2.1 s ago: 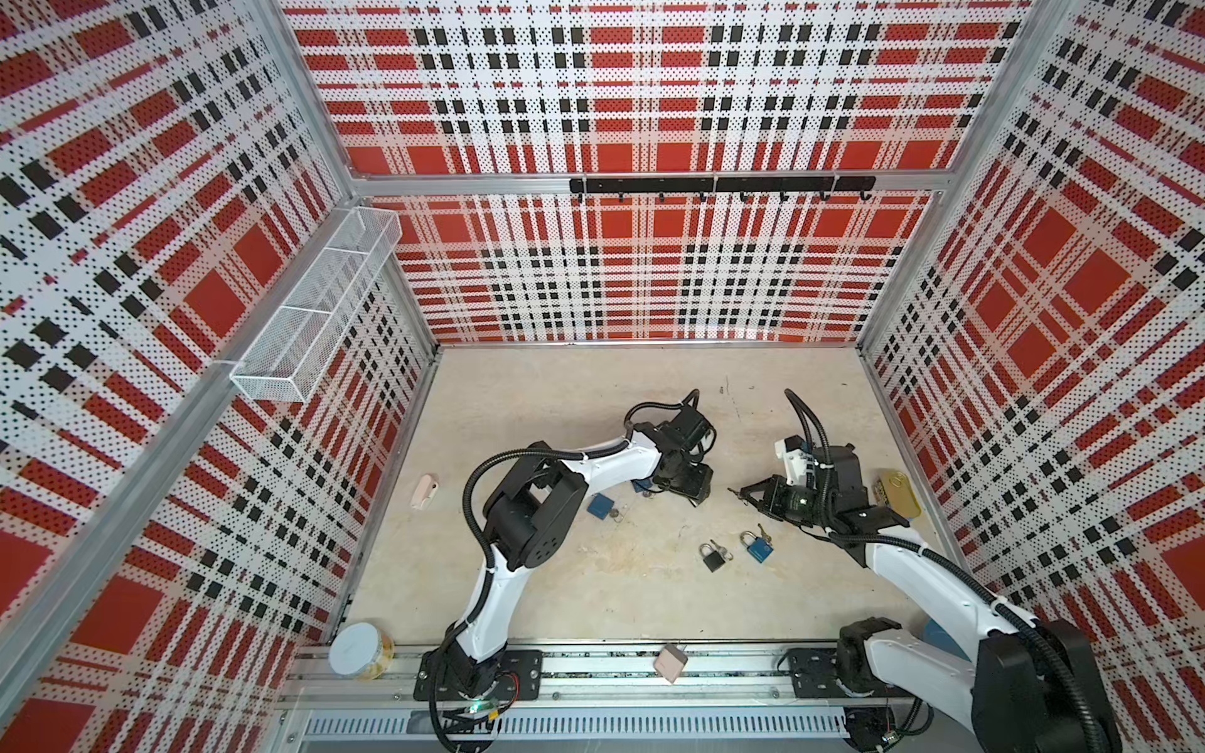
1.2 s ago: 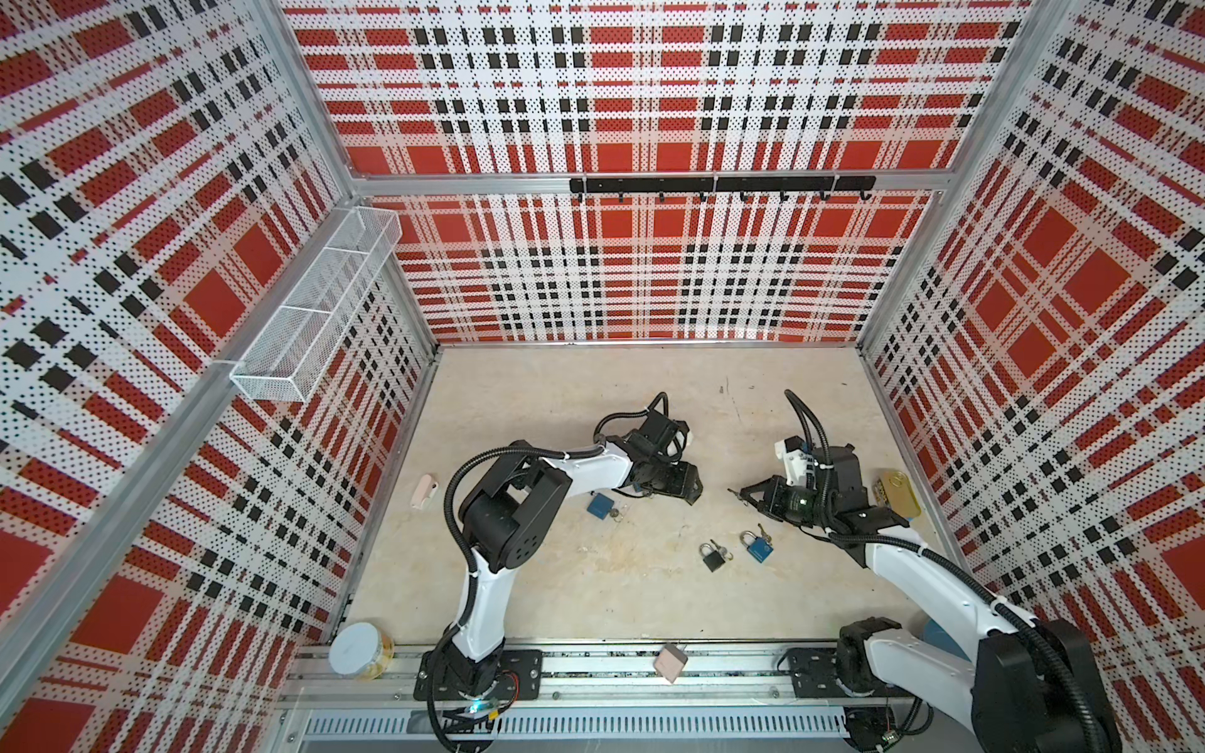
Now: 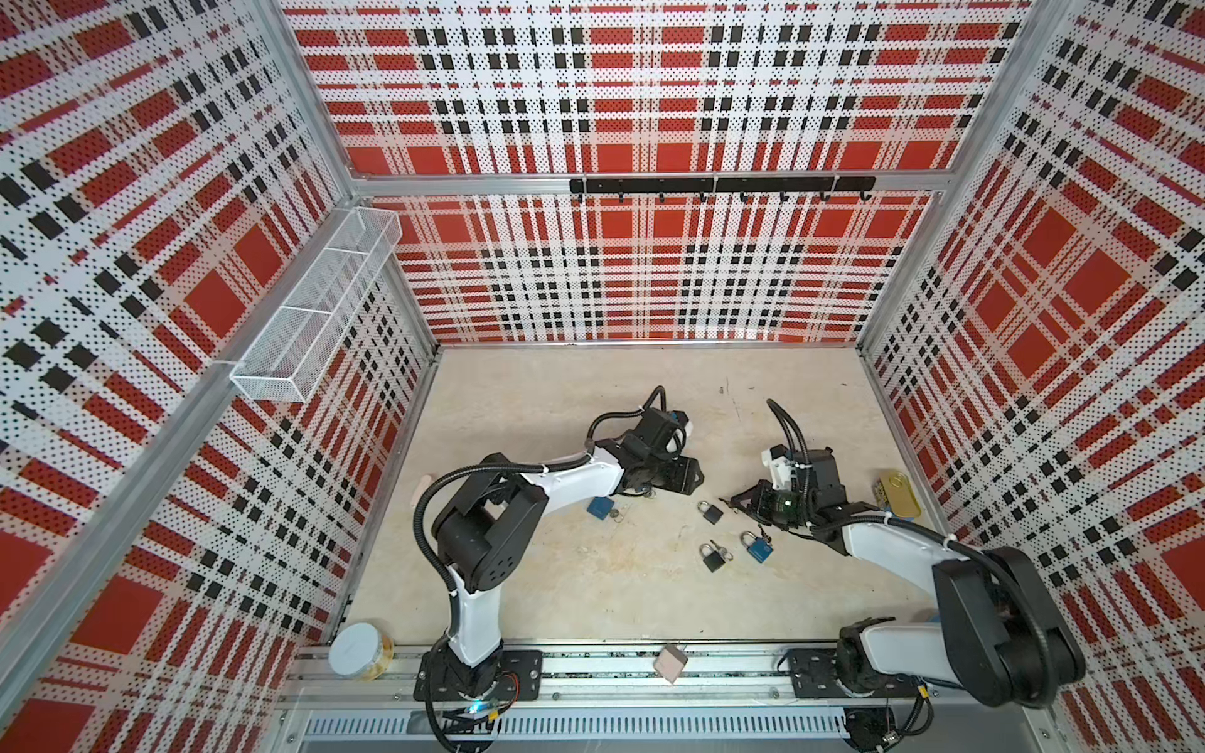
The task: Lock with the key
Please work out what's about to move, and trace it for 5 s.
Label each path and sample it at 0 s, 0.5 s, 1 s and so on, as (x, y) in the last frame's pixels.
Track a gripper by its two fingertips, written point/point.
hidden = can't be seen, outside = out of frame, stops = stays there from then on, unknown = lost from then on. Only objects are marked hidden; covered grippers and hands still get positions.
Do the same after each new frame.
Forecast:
robot's left gripper: (682, 475)/(703, 480) (664, 469)/(685, 472) (664, 470)/(684, 472) (661, 469)/(681, 472) (608, 464)/(628, 461) (564, 461)/(583, 452) (554, 465)/(571, 453) stops
robot's right gripper: (732, 500)/(732, 500) (718, 502)/(718, 502) (719, 498)/(720, 499) (721, 497)/(727, 500) (680, 473)/(694, 472) (638, 478)/(655, 474) stops

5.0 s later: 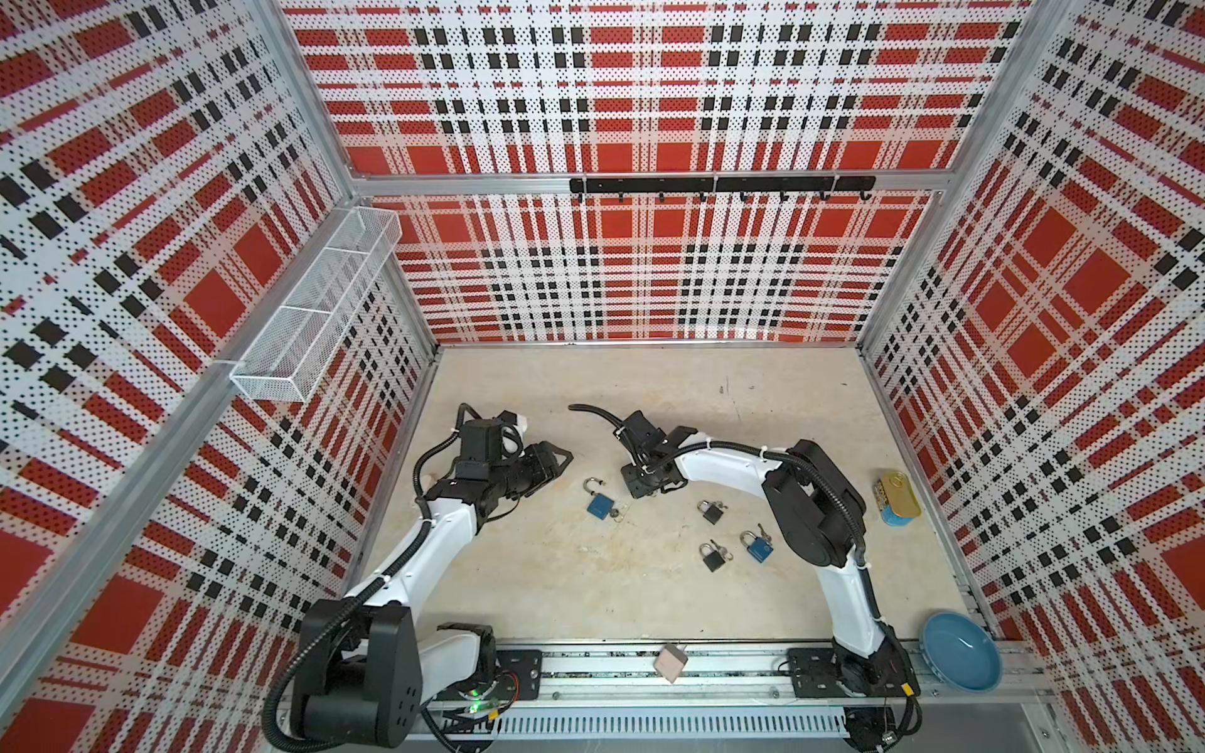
robot's left gripper: (553, 468)/(570, 457) (553, 469)/(570, 458) (573, 477)/(590, 469) (607, 476)/(623, 470) (627, 471)/(641, 465) (639, 473)/(650, 470) (643, 472)/(653, 469) (646, 466)/(654, 462) (638, 471)/(645, 466) stops

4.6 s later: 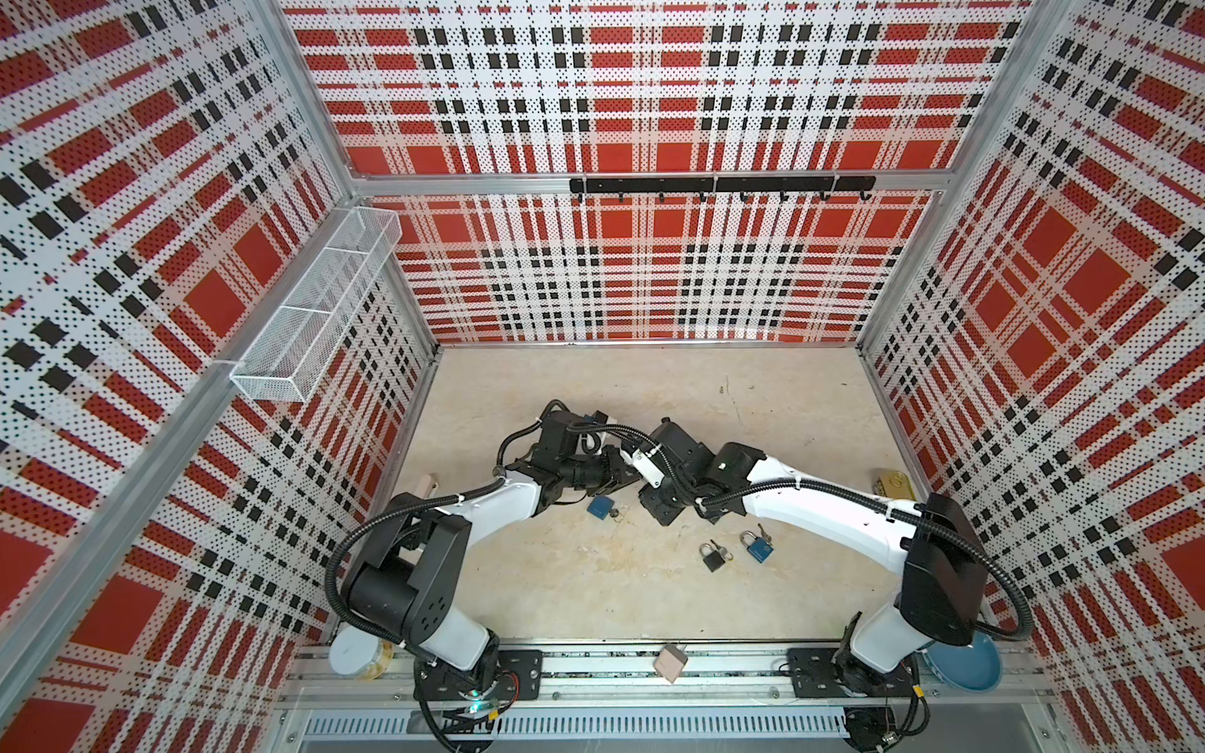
robot's left gripper: (642, 474)/(648, 470) (641, 475)/(647, 471) (646, 476)/(648, 474) (649, 478)/(653, 475) (654, 476)/(655, 475) (649, 470)/(650, 469) (636, 442)/(637, 441) (642, 440)/(643, 439) stops
robot's right gripper: (645, 501)/(657, 490) (646, 501)/(657, 489) (647, 502)/(658, 490) (648, 502)/(659, 490) (650, 503)/(662, 490) (647, 500)/(659, 487) (672, 470)/(689, 460) (652, 463)/(662, 453) (649, 462)/(655, 455) stops

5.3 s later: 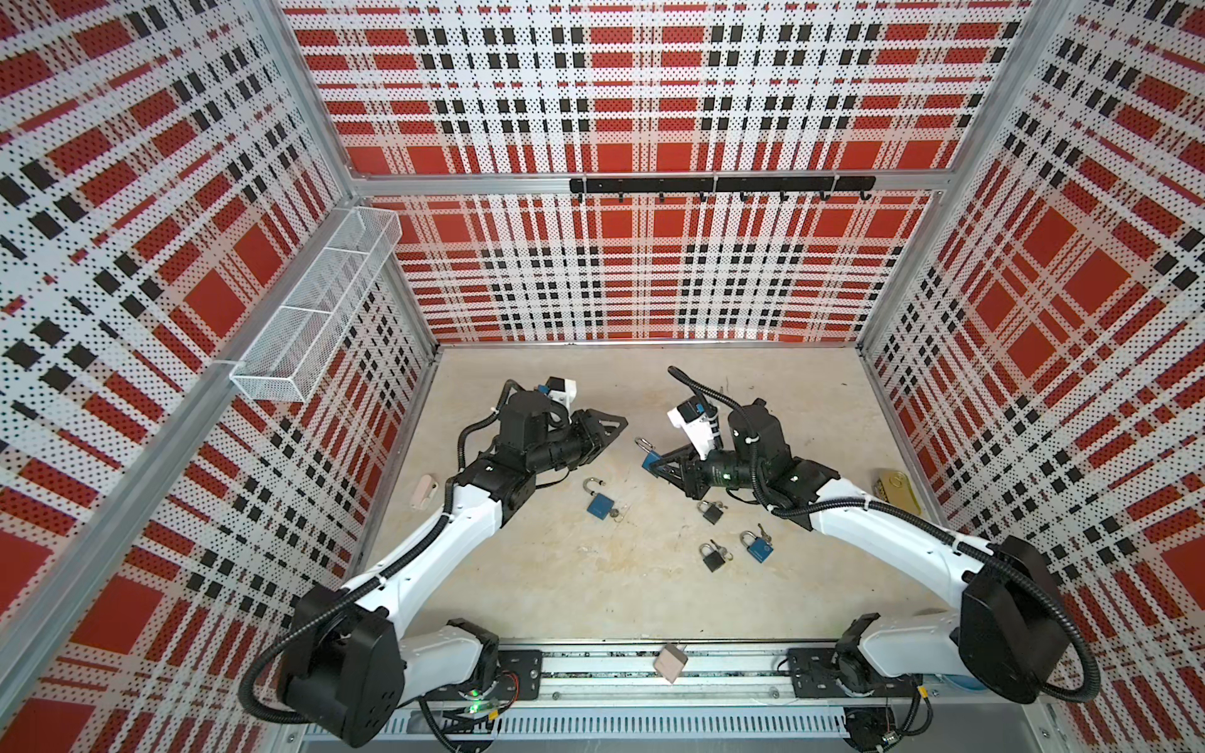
blue padlock: (650, 456) (651, 477) (651, 480) (651, 478) stops
robot's left gripper: (619, 431)/(626, 423) (637, 440)/(646, 436) (647, 457)/(653, 454) (641, 459)/(646, 456) (637, 460)/(641, 456) (636, 456)/(640, 452) (638, 445)/(642, 442) (630, 437)/(633, 433) (645, 452)/(649, 449) (644, 454)/(647, 451) (639, 435)/(642, 432)

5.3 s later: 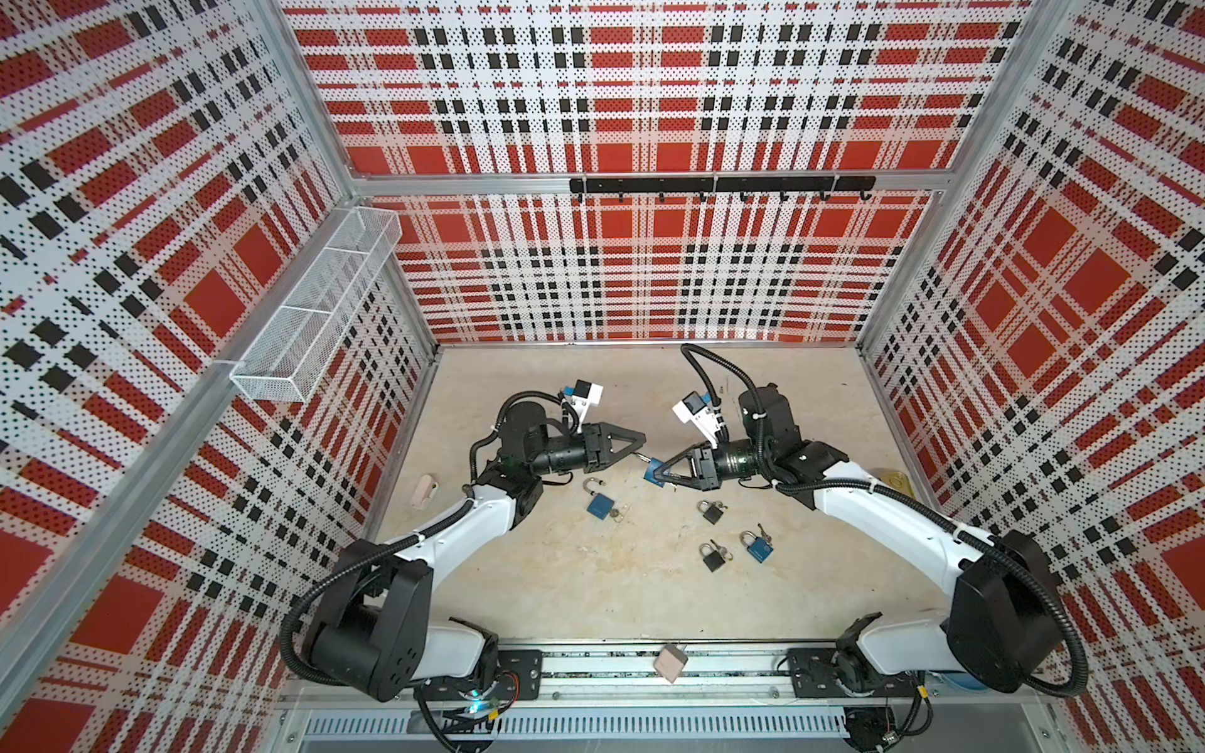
robot's left gripper: (641, 442)/(643, 438) (639, 451)/(641, 448) (638, 455)/(641, 453) (640, 455)/(640, 454) (640, 453)/(641, 453) (642, 454)/(642, 453) (642, 455)/(643, 455) (646, 455)/(647, 455) (650, 452)/(650, 452) (652, 454)/(653, 454) (660, 456)/(661, 456)

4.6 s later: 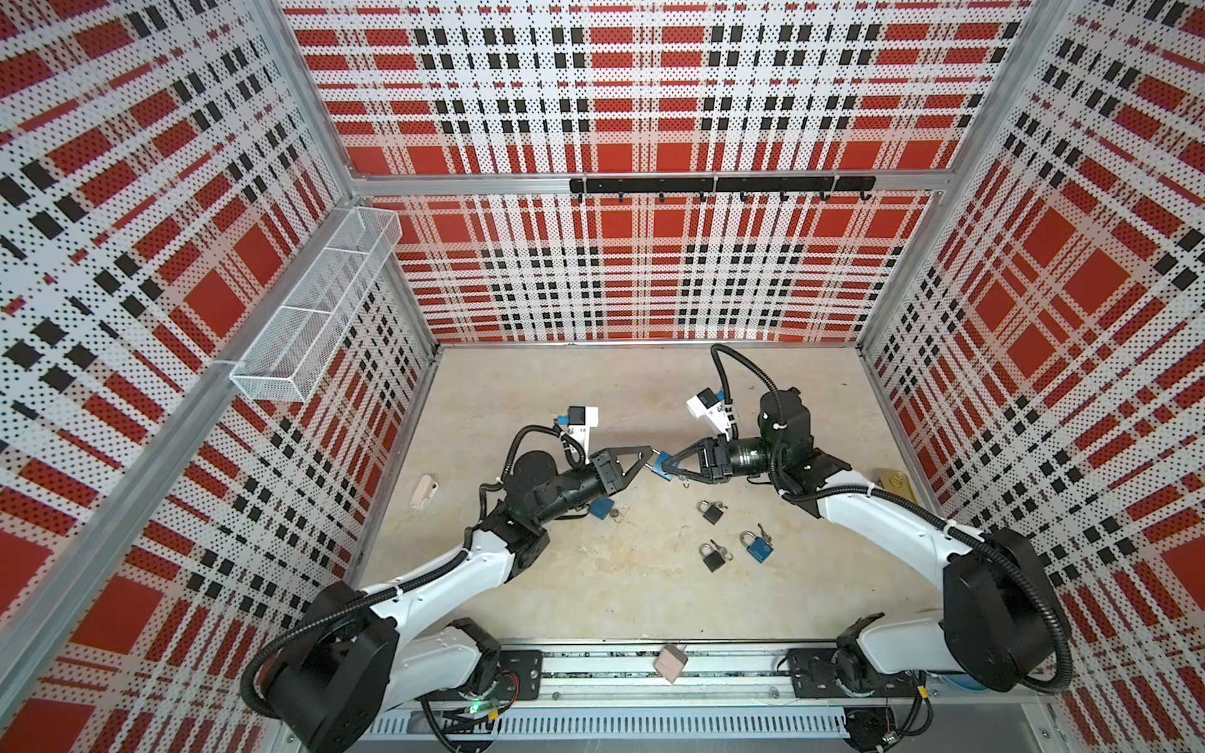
blue padlock: (661, 463) (665, 461) (661, 466) (657, 471) (653, 473) (651, 465) (643, 462) (639, 464) (653, 481) (651, 483) (643, 480)
robot's right gripper: (662, 466)/(662, 467) (665, 463)/(665, 464) (663, 466)/(663, 466) (663, 463)/(665, 462) (667, 477)/(669, 477) (666, 475)/(666, 475) (671, 478)/(671, 478) (686, 477)/(686, 477) (688, 473)/(688, 473) (692, 476)/(698, 477) (667, 472)/(676, 470)

